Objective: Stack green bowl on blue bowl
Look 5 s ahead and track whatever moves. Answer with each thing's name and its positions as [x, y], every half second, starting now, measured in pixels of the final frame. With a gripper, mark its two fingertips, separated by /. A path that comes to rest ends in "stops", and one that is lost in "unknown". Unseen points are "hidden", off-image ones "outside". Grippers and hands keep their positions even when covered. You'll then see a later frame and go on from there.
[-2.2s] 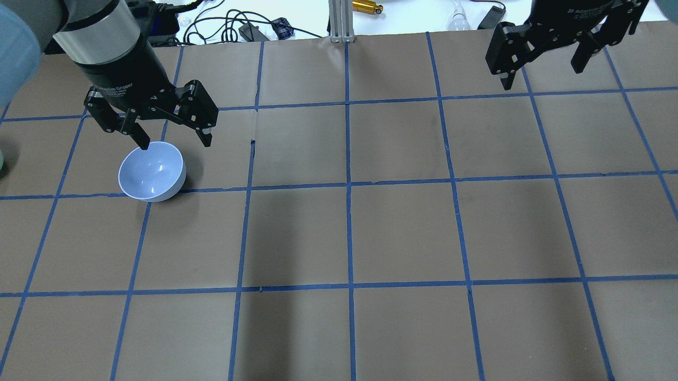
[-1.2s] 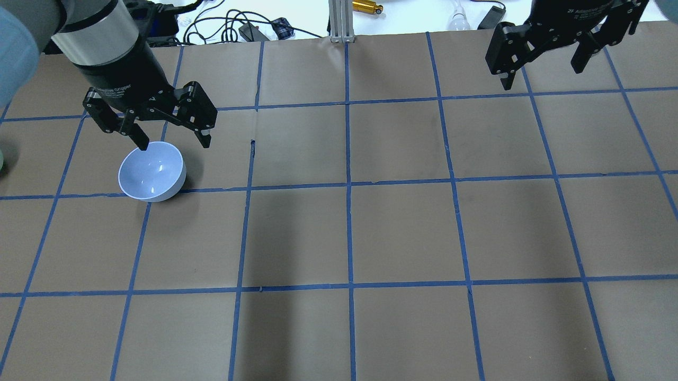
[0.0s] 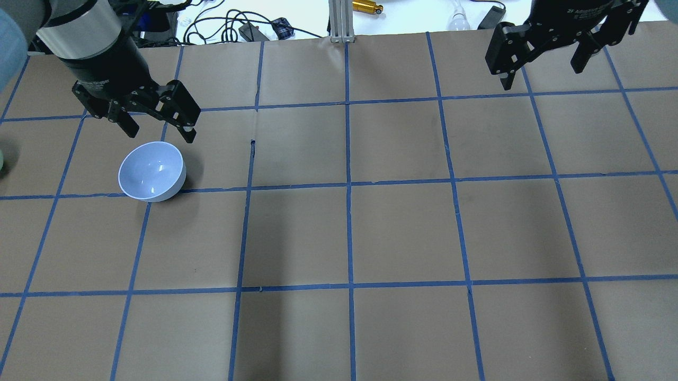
robot's left gripper: [118, 138]/[175, 142] [66, 129]/[117, 140] [10, 128]/[48, 148] outside outside outside outside outside outside outside outside

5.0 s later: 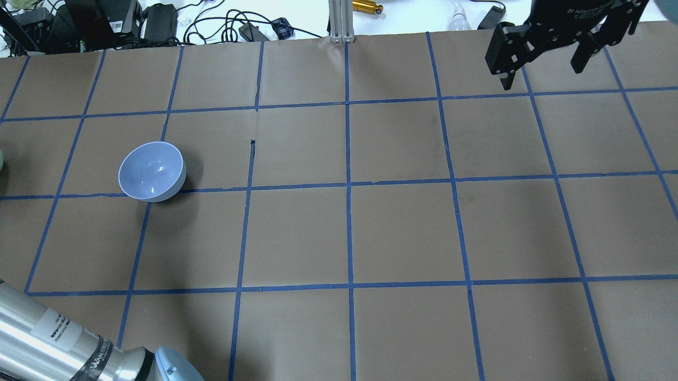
green bowl: [0, 161] [0, 159] [0, 157] [0, 155] [0, 138] [0, 121] [12, 106] [39, 96] [84, 110] [102, 129] [121, 148]
robot's left gripper: outside outside outside outside outside outside outside [29, 117]/[30, 119] [93, 132]/[95, 133] [123, 159]/[125, 160] [137, 168]/[139, 169]

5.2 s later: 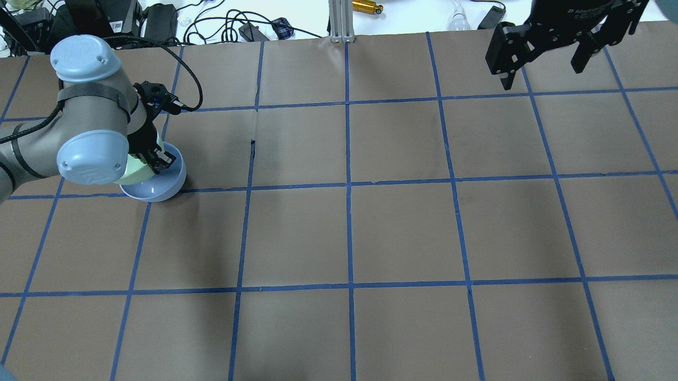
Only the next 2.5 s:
green bowl: [130, 157] [138, 168] [143, 170] stops
robot's left gripper: [140, 170]/[142, 171] [147, 179]/[149, 180] [140, 175]/[158, 182] [123, 156]/[165, 168] [133, 138]/[182, 142] [145, 136]/[199, 139]

